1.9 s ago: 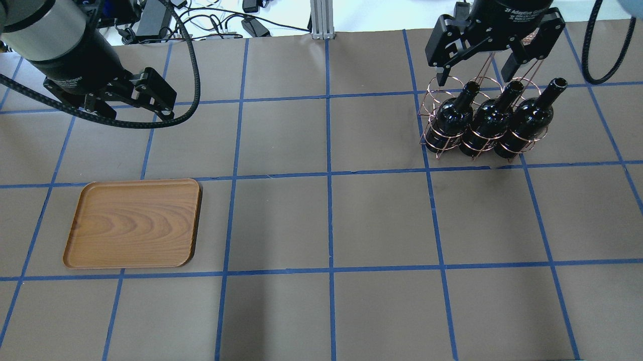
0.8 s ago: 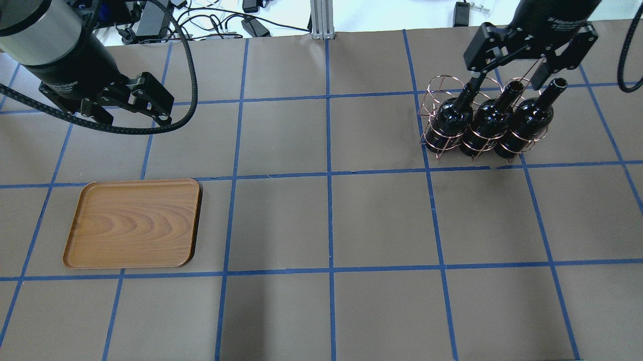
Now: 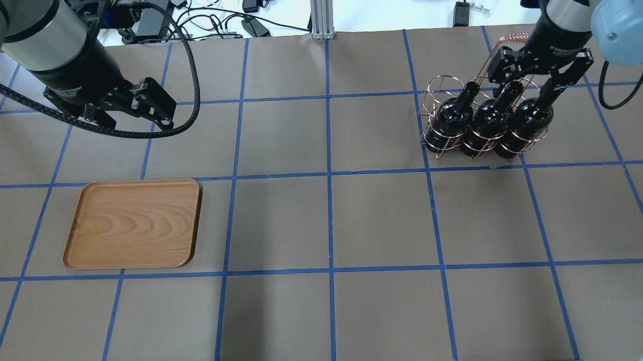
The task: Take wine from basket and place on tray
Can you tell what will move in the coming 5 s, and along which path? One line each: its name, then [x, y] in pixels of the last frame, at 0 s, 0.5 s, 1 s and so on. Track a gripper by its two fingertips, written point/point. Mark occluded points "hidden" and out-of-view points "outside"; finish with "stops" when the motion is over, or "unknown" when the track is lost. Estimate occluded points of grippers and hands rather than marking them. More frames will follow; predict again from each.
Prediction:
dark wine bottle: [489, 122] [489, 122] [489, 122] [490, 121] [499, 119] [508, 116] [391, 157] [317, 175] [291, 188] [290, 194] [290, 194]
robot's left gripper: [115, 128]/[168, 129] [115, 128]/[169, 130] [114, 129]/[168, 130] [113, 129]/[167, 130] [113, 129]/[166, 130] [112, 129]/[165, 130] [111, 128]/[165, 129] [98, 126]/[151, 126] [91, 127]/[145, 125] [91, 128]/[144, 127] [95, 132]/[147, 131]
robot's right gripper: [498, 92]/[542, 94] [498, 95]/[536, 96] [500, 98]/[527, 100] [505, 99]/[521, 100] [528, 70]/[547, 70] [527, 81]/[552, 82] [387, 129]/[409, 132] [300, 155]/[317, 159] [279, 171]/[294, 175] [272, 163]/[302, 172] [357, 84]/[408, 93]

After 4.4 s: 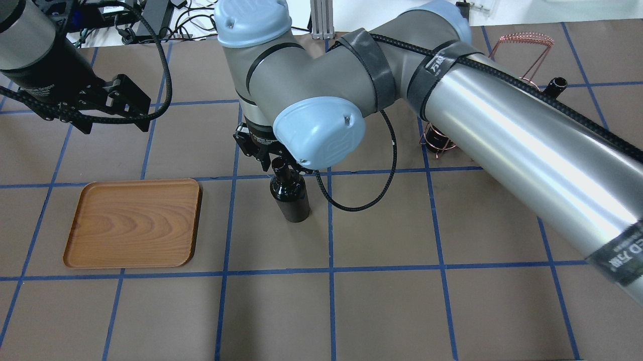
dark wine bottle: [290, 194] [290, 194] [290, 194] [290, 194] [290, 194] [290, 194] [290, 194] [290, 194] [289, 192] [285, 186] [278, 180]
robot's left gripper: [91, 128]/[145, 126] [94, 132]/[147, 131] [110, 134]/[163, 129] [167, 126]/[218, 123] [218, 139]/[267, 141] [248, 153]/[294, 158] [259, 164]/[298, 169] [267, 169]/[292, 173] [273, 170]/[288, 172] [272, 166]/[287, 169] [234, 144]/[249, 147]
robot's right gripper: [273, 167]/[300, 176] [338, 92]/[389, 102] [458, 80]/[519, 82] [436, 88]/[495, 83] [433, 85]/[492, 82] stops

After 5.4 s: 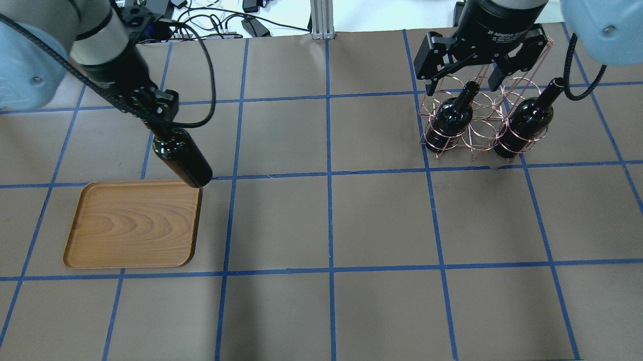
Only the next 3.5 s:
dark wine bottle: [179, 154] [119, 172] [109, 188] [107, 196] [107, 202] stops
robot's left gripper: [154, 125]/[169, 129] [82, 140]/[97, 143] [72, 161]/[86, 164] [70, 169]/[83, 171] [65, 169]/[84, 172] [52, 153]/[94, 155] [91, 118]/[140, 120] [141, 116]/[193, 121]

